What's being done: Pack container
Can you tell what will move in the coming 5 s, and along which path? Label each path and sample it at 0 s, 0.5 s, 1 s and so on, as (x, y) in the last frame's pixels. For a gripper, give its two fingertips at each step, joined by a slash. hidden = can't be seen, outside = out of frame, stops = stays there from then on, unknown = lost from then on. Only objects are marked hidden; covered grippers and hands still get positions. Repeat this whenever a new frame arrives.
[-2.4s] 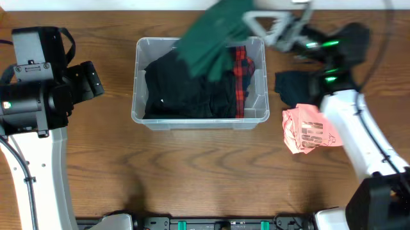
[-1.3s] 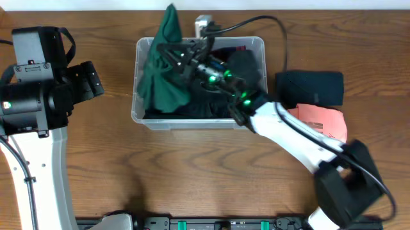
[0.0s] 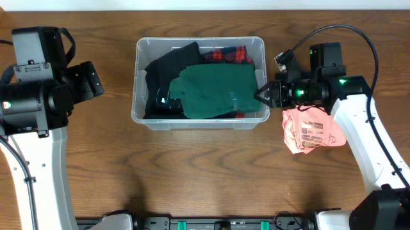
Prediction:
navy folded shirt: (309, 88) (309, 88) (309, 88) (309, 88) (309, 88) (309, 88) (309, 88) (309, 88) (309, 88) (309, 88) (320, 72)
robot's right gripper: (254, 96)/(264, 95) (252, 85)/(264, 83) (211, 74)/(223, 65) (205, 89)/(217, 86) (206, 83)/(221, 78) (285, 52)/(305, 53) (342, 60)/(367, 70) (332, 76)/(351, 88) (338, 84)/(355, 97) (326, 84)/(334, 91) (336, 72)/(336, 73)

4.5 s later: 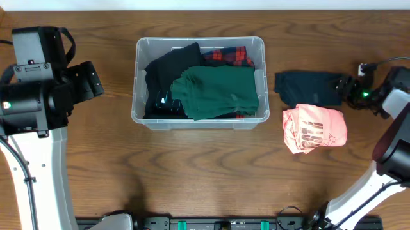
navy folded shirt: (309, 88) (320, 72) (270, 28) (175, 67) (170, 94) stops
pink printed shirt: (313, 128) (313, 128) (313, 128) (313, 128) (313, 128) (313, 128) (313, 128) (312, 127) (307, 122) (271, 65) (195, 22)
robot's right gripper: (326, 84)/(334, 91) (336, 72)/(336, 73) (286, 20)/(286, 20) (185, 72)/(185, 72) (192, 87)/(200, 88) (293, 49)/(313, 57) (333, 100)/(355, 116) (328, 122)/(342, 133) (327, 123)/(327, 123) (349, 23)/(349, 23) (203, 21)/(203, 21)

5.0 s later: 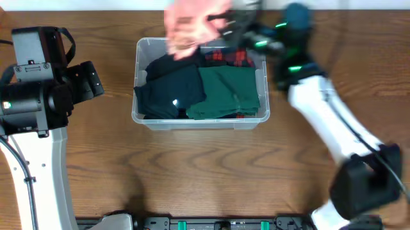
pink printed shirt: (195, 22) (175, 59) stops
robot's right gripper: (203, 21)/(203, 21) (193, 61)/(194, 61) (212, 55)/(232, 53) (303, 52)/(346, 44) (325, 91)/(375, 83) (322, 99)/(370, 92) (321, 103)/(369, 96) (318, 103)/(366, 95) (300, 121)/(340, 111) (291, 143)/(329, 133) (288, 150)/(324, 140)

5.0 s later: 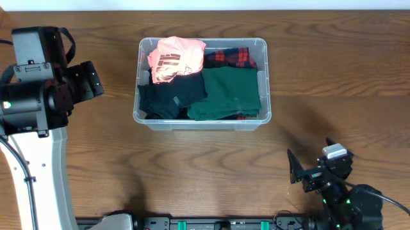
robot's left gripper: (42, 93)/(86, 79) (42, 93)/(86, 79) (42, 93)/(86, 79) (42, 93)/(86, 79) (42, 93)/(86, 79) (42, 93)/(86, 79) (42, 93)/(86, 79) (37, 84)/(82, 70) (54, 95)/(102, 90) (69, 131)/(114, 127) (87, 143)/(128, 141)
robot's right gripper: (288, 150)/(324, 140) (280, 147)/(313, 138) stops

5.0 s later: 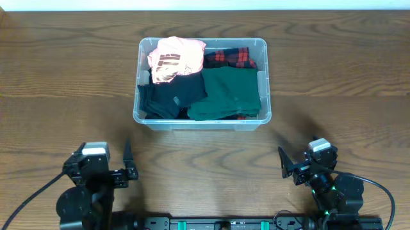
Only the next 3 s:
robot's left gripper: (87, 143)/(128, 141) (96, 143)/(134, 142) (105, 143)/(141, 143) (111, 145)/(145, 145) stops

